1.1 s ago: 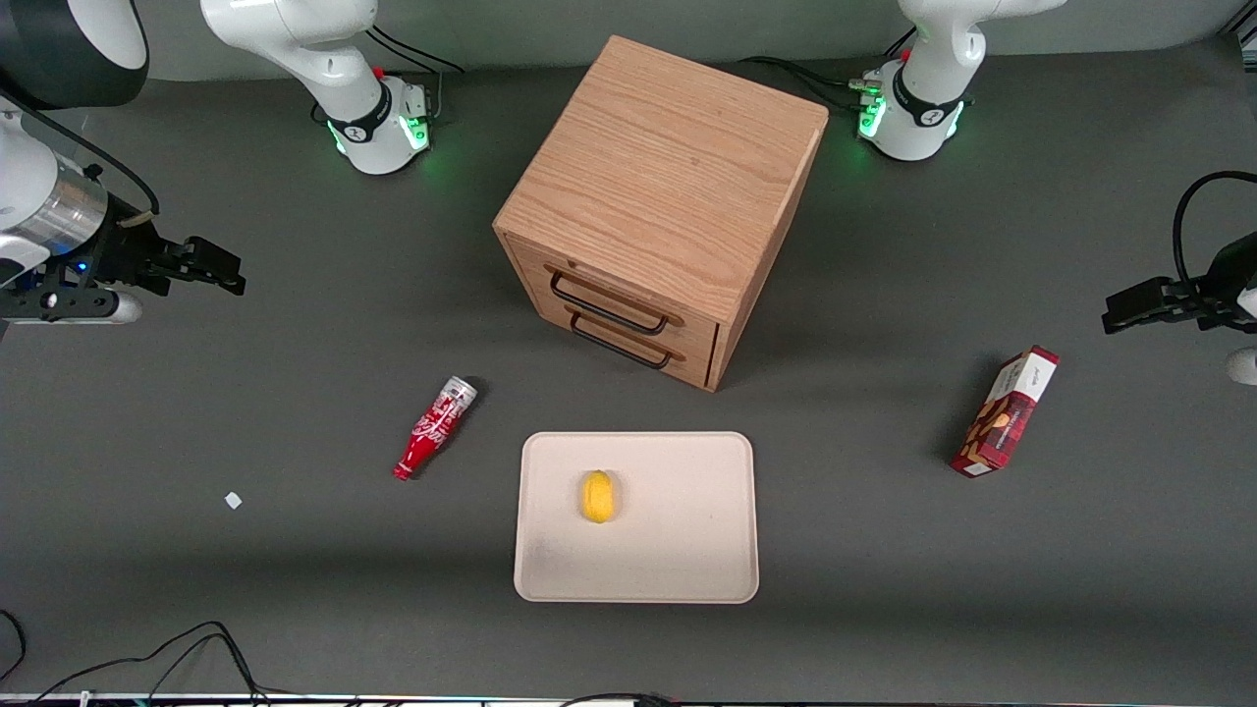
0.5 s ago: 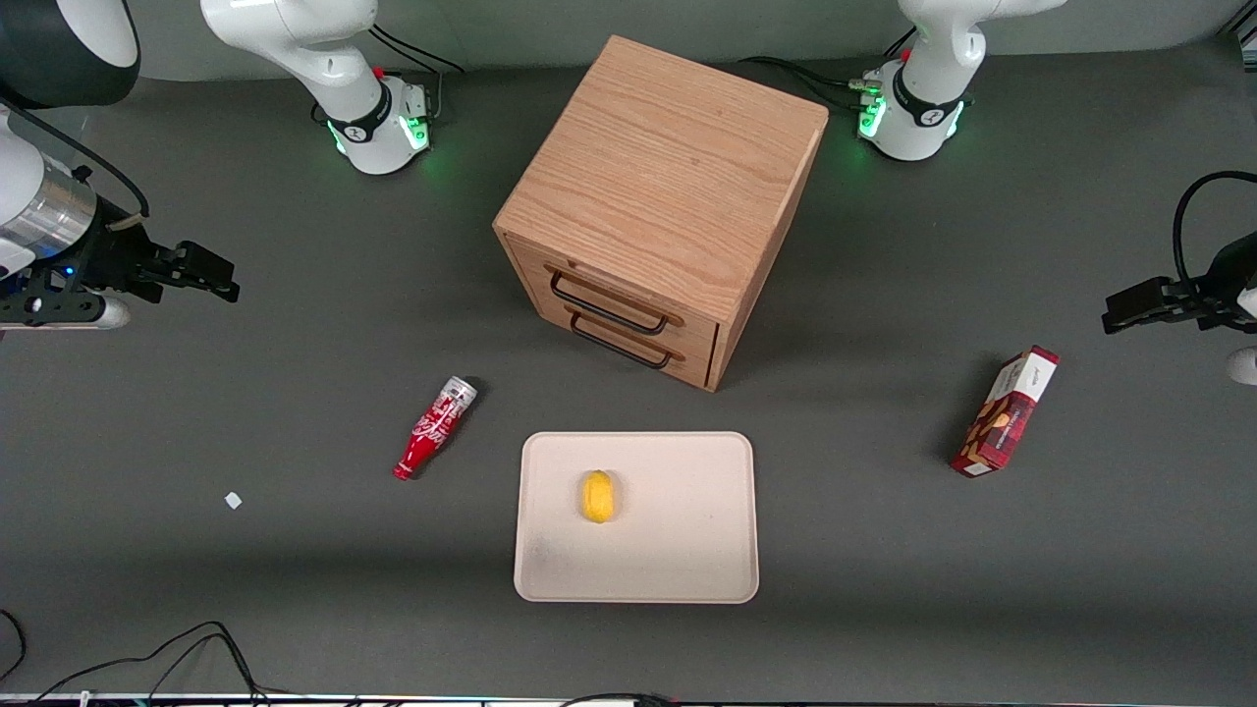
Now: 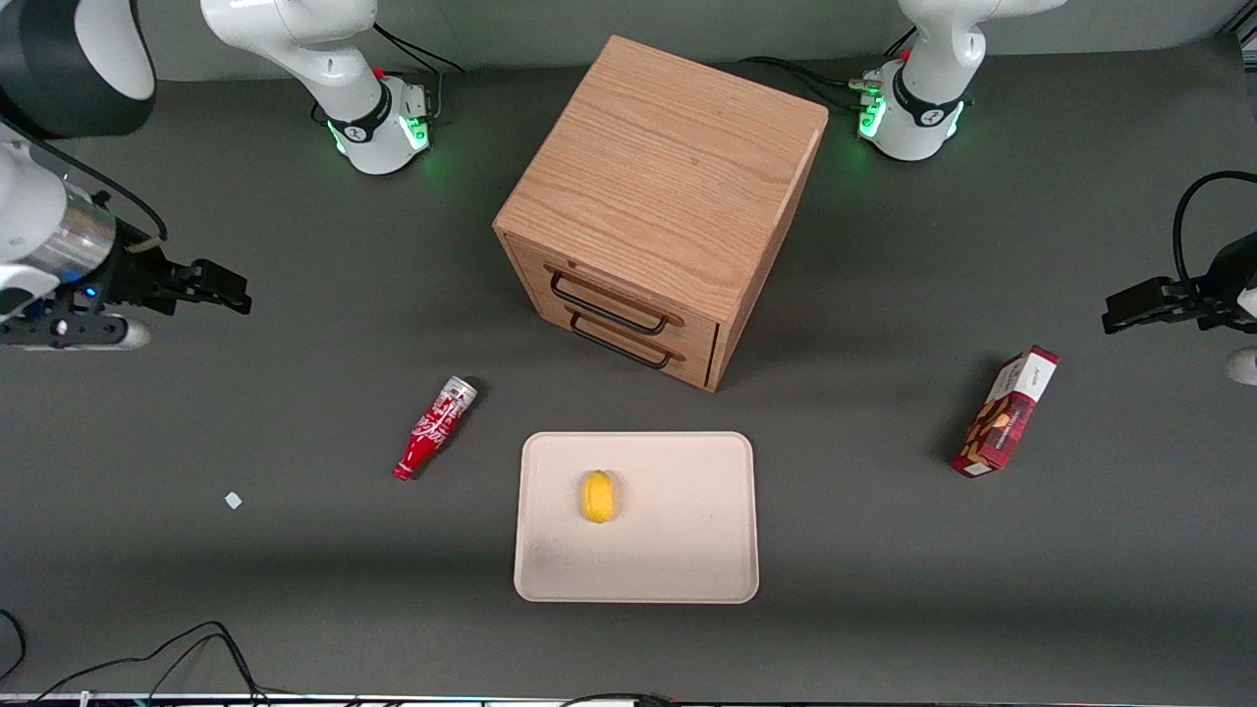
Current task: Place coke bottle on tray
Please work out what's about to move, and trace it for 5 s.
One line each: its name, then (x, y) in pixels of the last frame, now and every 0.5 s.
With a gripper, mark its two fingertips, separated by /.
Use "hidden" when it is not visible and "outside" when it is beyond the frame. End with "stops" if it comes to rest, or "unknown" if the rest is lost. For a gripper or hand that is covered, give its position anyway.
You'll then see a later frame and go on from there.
red coke bottle: (436, 426) (436, 426) (436, 426) (436, 426) (436, 426) (436, 426) (436, 426) (432, 425) (381, 401) (314, 368) (315, 375)
gripper: (179, 309)/(248, 308) (274, 358)/(331, 372) (363, 379)/(408, 400) (399, 392)/(439, 418) (416, 405)/(454, 432) (419, 410)/(457, 437) (429, 419)/(451, 435) (429, 420)/(451, 436) (380, 402)/(406, 419) (295, 347)/(327, 364) (297, 363)/(331, 379)

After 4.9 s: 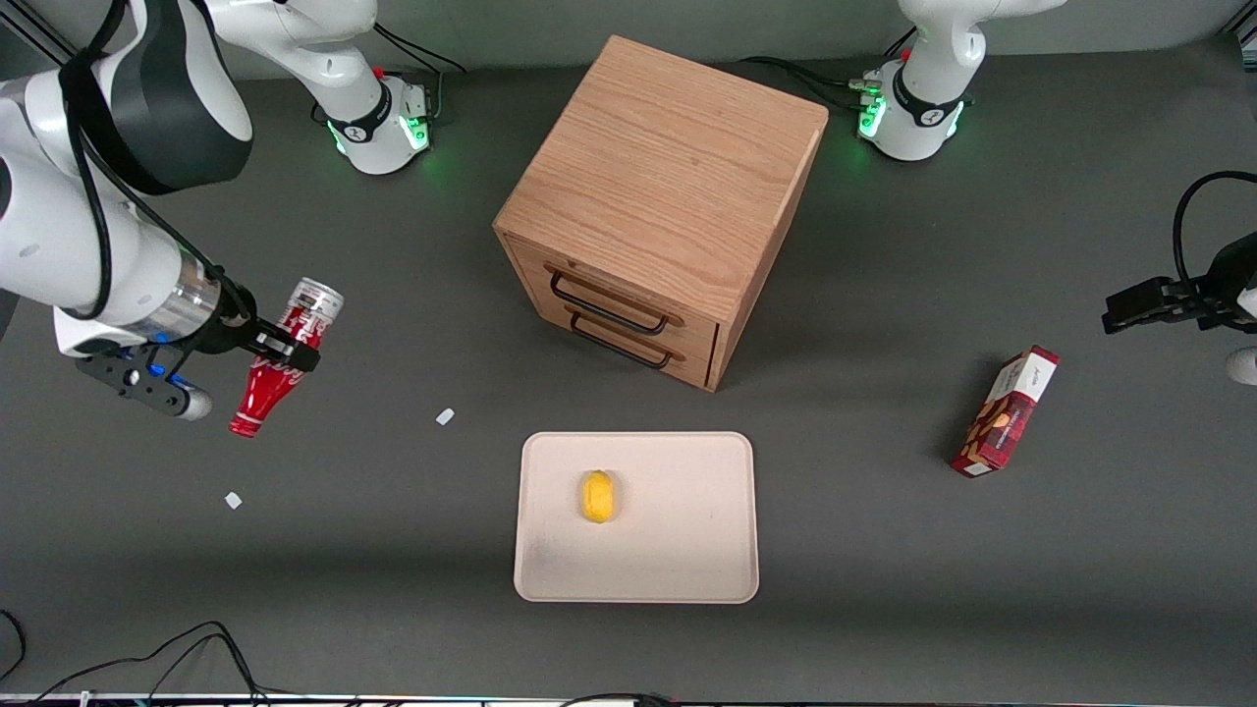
red coke bottle: (285, 353) (398, 433) (482, 499) (515, 515) (528, 515) stops
gripper: (281, 347)/(315, 364) (386, 423)/(419, 435) (467, 492)/(499, 500) (503, 507)/(534, 509) (517, 509)/(547, 510) (517, 512)/(551, 513) (505, 513)/(558, 515) (505, 514)/(558, 516) (491, 511)/(545, 518) (356, 416)/(419, 417) (268, 345)/(336, 340)

